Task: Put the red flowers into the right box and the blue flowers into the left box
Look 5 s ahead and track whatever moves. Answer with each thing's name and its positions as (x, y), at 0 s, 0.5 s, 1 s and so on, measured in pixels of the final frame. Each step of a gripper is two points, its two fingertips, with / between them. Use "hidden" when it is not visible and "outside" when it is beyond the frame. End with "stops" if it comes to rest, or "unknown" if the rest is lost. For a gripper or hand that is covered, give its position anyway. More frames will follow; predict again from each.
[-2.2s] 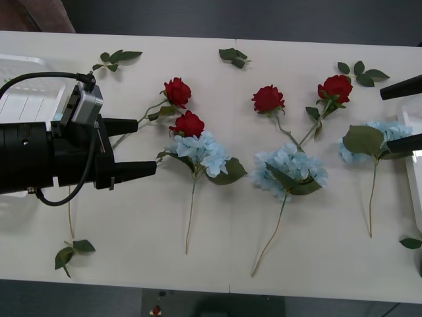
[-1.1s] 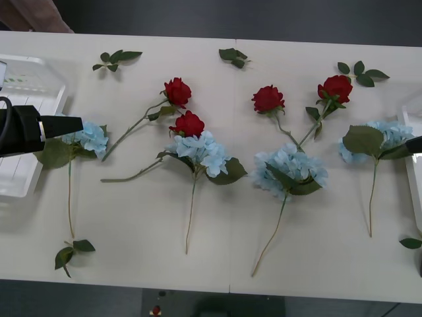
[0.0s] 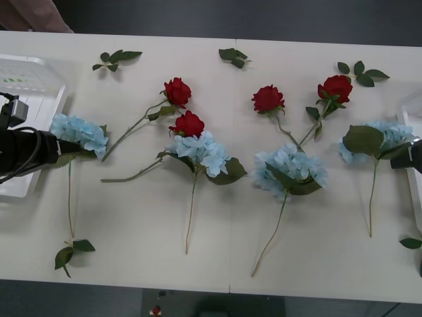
blue hydrangea: (73, 152) (73, 152) (73, 152) (73, 152) (73, 152) (74, 152) (51, 123) (28, 94) (15, 77) hidden (0, 114)
blue hydrangea: (375, 155) (375, 155) (375, 155) (375, 153) (373, 150) (372, 147) (372, 107) (371, 67) (368, 31) (352, 8) (304, 0)
left gripper: (74, 148)/(80, 148) (68, 155)/(77, 155) (65, 161)/(79, 161) (65, 166)/(81, 165) (68, 169)/(78, 169) (70, 172)/(75, 172) (44, 146)/(49, 146) (18, 120)/(23, 120) (3, 104)/(8, 104) outside outside
right gripper: (404, 161)/(391, 163) (385, 169)/(367, 171) (377, 174)/(353, 177) (375, 177)/(351, 179) (374, 175)/(360, 177) (373, 174)/(368, 175) (366, 143)/(361, 143) (358, 112)/(354, 110) (349, 78)/(345, 76) (330, 38)/(327, 35) (286, 14)/(283, 10)

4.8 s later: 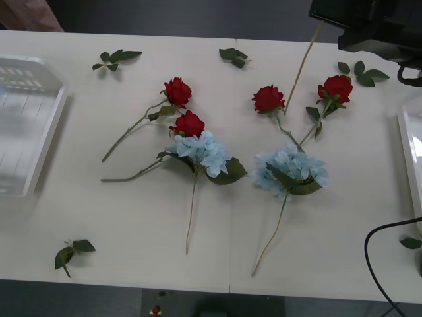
blue hydrangea: (0, 106) (0, 119) (0, 119) (0, 119) (0, 119) hidden hidden hidden hidden (0, 119) (0, 119)
blue hydrangea: (333, 0) (280, 0) (256, 0) (247, 0) (247, 0) (247, 0) (247, 0) (247, 0) (243, 0) (162, 0) (46, 7)
left gripper: outside outside (3, 69)/(32, 53) (54, 69)/(77, 46) (134, 54)/(153, 23) (192, 69)/(217, 42) (220, 93)/(243, 77) (239, 87)/(247, 82) (237, 86)/(241, 83) (170, 56)/(173, 53) (92, 49)/(96, 46)
right gripper: (313, 12)/(310, 8) (263, 15)/(260, 12) (239, 18)/(236, 14) (229, 18)/(227, 15) (229, 18)/(227, 15) (229, 18)/(227, 15) (229, 18)/(227, 15) (229, 18)/(227, 15) (226, 23)/(229, 8) (224, 26)/(231, 4) (234, 35)/(238, 10)

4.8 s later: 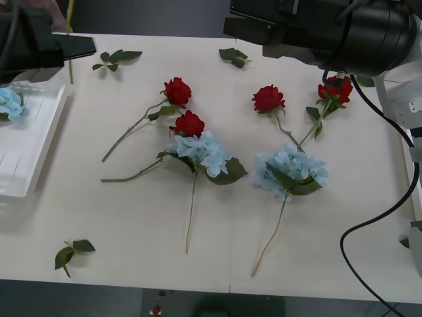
blue hydrangea: (76, 0) (0, 17) (0, 60) (0, 104) (0, 125) stops
red rose: (324, 110) (324, 110) (324, 110) (324, 110) (324, 110) (324, 110) (324, 110) (325, 110) (325, 113) (328, 111) (359, 92)
left gripper: (92, 49)/(96, 46) outside outside outside outside outside (3, 82)/(12, 79) (35, 81)/(45, 77) (83, 83)/(94, 80) (119, 98)/(131, 97) (137, 112)/(155, 117)
right gripper: (224, 26)/(231, 3) (250, 48)/(250, 20) (268, 71)/(282, 69) (287, 94)/(313, 117) (301, 111)/(334, 140) (306, 117)/(339, 142) (302, 122)/(334, 144) (305, 129)/(323, 141) (312, 134)/(316, 137) (318, 131)/(322, 133) (350, 114)/(354, 116)

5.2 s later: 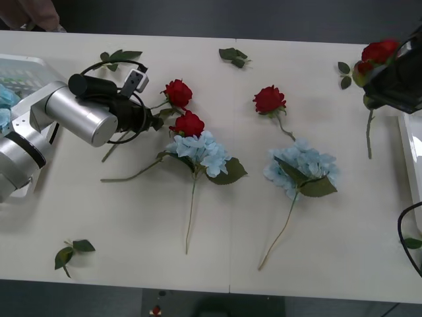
red rose: (377, 82) (418, 66) hidden hidden hidden hidden hidden hidden hidden hidden hidden
red rose: (159, 110) (159, 111) (158, 110) (157, 100) (157, 77) (167, 7) (221, 1) (271, 0) (306, 0) (316, 0) (316, 0)
left gripper: (140, 116)/(162, 124) (136, 120)/(153, 128) (137, 121)/(143, 125) (139, 116)/(143, 118) (145, 101)/(149, 102) (166, 35)/(171, 35) (222, 6)/(226, 6) (270, 0)/(274, 0) (305, 0)/(309, 0) (315, 0)/(319, 0) (315, 0)/(319, 0)
right gripper: (369, 106)/(373, 108) (421, 96)/(421, 98) outside outside outside outside outside outside (379, 44)/(381, 32) (362, 46)/(363, 34) (333, 51)/(332, 39)

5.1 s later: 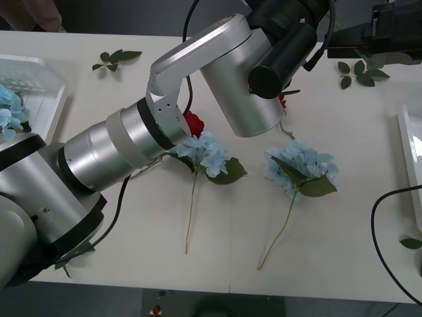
red rose: (316, 0) (318, 0) (325, 1) (355, 10) (394, 46) (417, 82) hidden hidden hidden hidden hidden
left gripper: (315, 0)/(319, 0) (312, 0)/(323, 0) (308, 0)/(326, 0) (289, 1)/(308, 0) (207, 12)/(226, 8) (139, 58)/(155, 48) (100, 89)/(114, 85) (142, 125)/(157, 126) (156, 140)/(174, 141) (158, 147)/(169, 149) (160, 155)/(165, 157)
right gripper: (328, 52)/(326, 40) (330, 51)/(329, 43) (341, 52)/(340, 47) (374, 60)/(373, 56) outside outside outside outside outside outside (421, 125)/(414, 122)

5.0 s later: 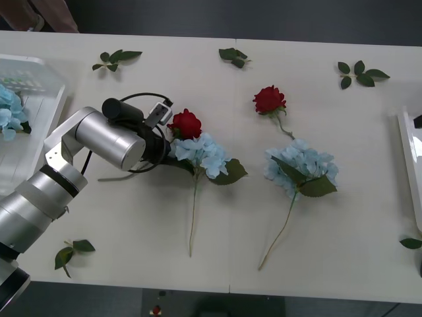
red rose: (167, 141) (168, 107) (170, 73) (191, 46) (243, 28) (296, 11) (327, 0) stops
left gripper: (160, 155)/(165, 157) (165, 125)/(170, 127) (170, 96)/(174, 96) (193, 68)/(198, 68) (243, 42)/(248, 42) (293, 16)/(298, 16) (323, 0)/(328, 0) stops
right gripper: (421, 125)/(414, 122) (378, 124)/(367, 121) (334, 123)/(319, 120) (304, 124)/(288, 122) (297, 127)/(280, 128) (290, 130)/(273, 135) (288, 130)/(272, 137) (293, 126)/(280, 131) (298, 122)/(288, 126) (298, 121)/(287, 122) (295, 122)/(280, 120)

